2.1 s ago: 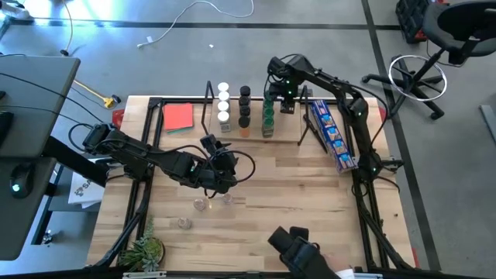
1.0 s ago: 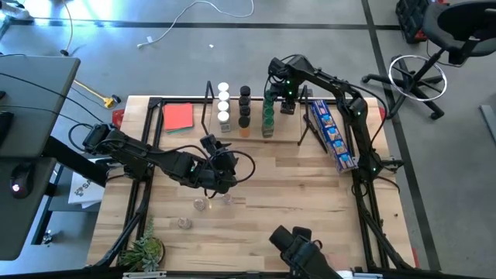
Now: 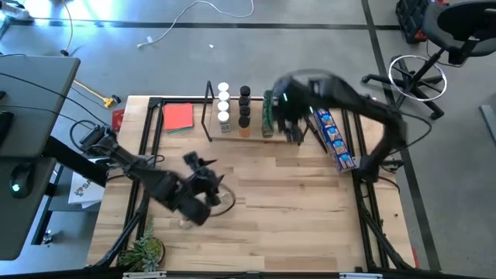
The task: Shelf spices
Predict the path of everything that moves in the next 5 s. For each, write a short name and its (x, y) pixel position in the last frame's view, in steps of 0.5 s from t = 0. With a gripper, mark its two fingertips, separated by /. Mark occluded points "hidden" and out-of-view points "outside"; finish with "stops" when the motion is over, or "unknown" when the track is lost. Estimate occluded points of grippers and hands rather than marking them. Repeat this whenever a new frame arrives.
robot's left gripper: (218, 159)/(225, 173) (201, 171)/(210, 180) (198, 178)/(207, 186) (199, 176)/(208, 184) (199, 176)/(208, 184) (200, 176)/(208, 185) (201, 172)/(210, 180) stops
robot's right gripper: (279, 129)/(277, 115) (242, 192)/(237, 179) (222, 205)/(219, 193) (225, 204)/(223, 191) (228, 203)/(227, 195) (275, 155)/(276, 147) (282, 121)/(284, 114) (280, 125)/(283, 118) (282, 123)/(286, 115) (282, 123)/(287, 114) (284, 111)/(290, 101)

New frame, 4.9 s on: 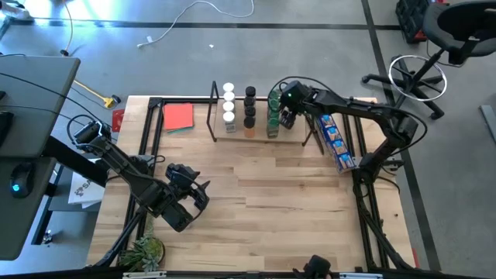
clear-lidded pink spice jar: hidden hidden hidden hidden (199, 205) (202, 204) (222, 198) (232, 202) hidden (272, 212) hidden
robot's left gripper: (201, 173)/(210, 181) (201, 173)/(210, 181) (201, 173)/(210, 181) (201, 173)/(210, 181) (184, 202)/(191, 212) (185, 199)/(188, 206) (222, 194)/(224, 200) (220, 196)/(220, 203) (246, 200)/(247, 205) (239, 198)/(240, 204) (234, 196)/(235, 202)
robot's right gripper: (283, 113)/(289, 103) (291, 121)/(293, 114) (289, 127)/(289, 126) (292, 125)/(292, 125) (290, 129)/(290, 128) (277, 170)/(277, 170) (280, 178)/(280, 178) (274, 184)/(274, 184) (272, 192)/(272, 192) (272, 218)/(270, 207) (268, 219)/(266, 205)

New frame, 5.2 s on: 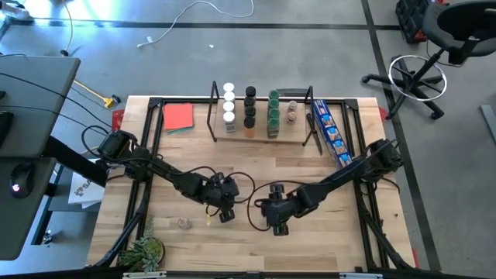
clear-lidded pink spice jar: hidden hidden (313, 153) hidden hidden hidden hidden (285, 188) (284, 187) (284, 187) hidden
robot's right gripper: (267, 218)/(266, 206) (281, 174)/(281, 174) (301, 169)/(302, 168) (318, 168)/(318, 156) (317, 162)/(316, 150) (321, 165)/(317, 154) (305, 173)/(304, 166) (271, 195)/(270, 187) (274, 193)/(274, 182) stops

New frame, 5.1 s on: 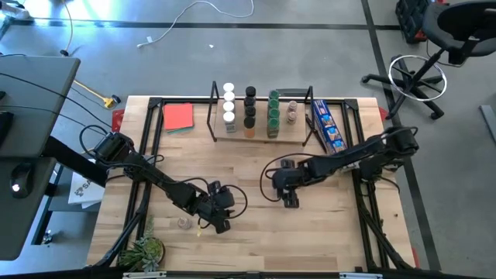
robot's left gripper: (233, 204)/(234, 211) (233, 204)/(234, 210) (233, 204)/(234, 210) (234, 204)/(235, 210) (234, 204)/(235, 210) (234, 204)/(235, 210) (234, 204)/(235, 210) (234, 203)/(236, 209) (234, 203)/(236, 209) (234, 203)/(236, 209) (193, 213)/(195, 220)
robot's right gripper: (278, 195)/(277, 182) (277, 194)/(277, 181) (279, 184)/(280, 176) (287, 138)/(289, 131) (288, 132)/(291, 124) (288, 125)/(292, 116) (293, 136)/(294, 132) (291, 131)/(292, 128) (290, 135)/(291, 131) (289, 131)/(289, 127) (284, 144)/(285, 140)

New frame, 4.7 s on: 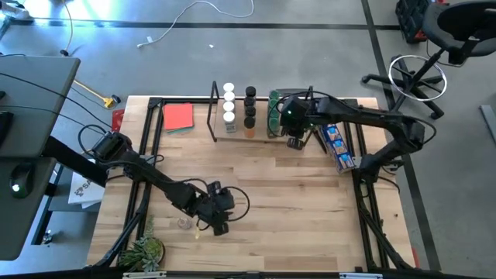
clear-lidded pink spice jar: (184, 223) (184, 223) hidden hidden hidden (258, 214) hidden hidden hidden hidden hidden
robot's left gripper: (232, 206)/(233, 213) (167, 221)/(169, 227) (196, 218)/(196, 218) (218, 231)/(218, 231) (249, 214)/(249, 214) (233, 208)/(233, 208) (217, 211)/(217, 212) stops
robot's right gripper: (288, 132)/(289, 128) (282, 155)/(283, 150) (283, 173)/(283, 169) (277, 194)/(277, 190) (280, 201)/(280, 197) (270, 218)/(268, 210) (260, 219)/(256, 204) (258, 220)/(255, 207) (272, 198)/(270, 190) (290, 145)/(291, 139) (290, 136)/(292, 130)

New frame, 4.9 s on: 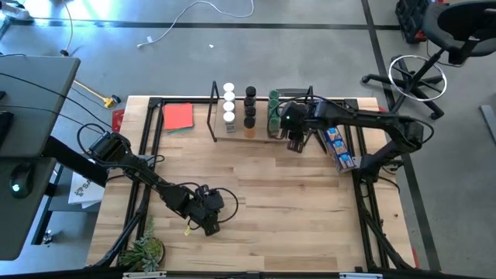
robot's left gripper: (220, 211)/(220, 211) (220, 212)/(220, 212) (220, 212)/(220, 212) (220, 213)/(220, 213) (226, 194)/(226, 194) (203, 151)/(203, 151) (194, 152)/(194, 152) stops
robot's right gripper: (290, 136)/(291, 130) (291, 139)/(292, 132) (289, 136)/(292, 126) (289, 129)/(292, 119) (303, 150)/(304, 139) (317, 170)/(315, 161) (318, 173)/(314, 165) (315, 175)/(311, 166) (308, 163)/(308, 154) stops

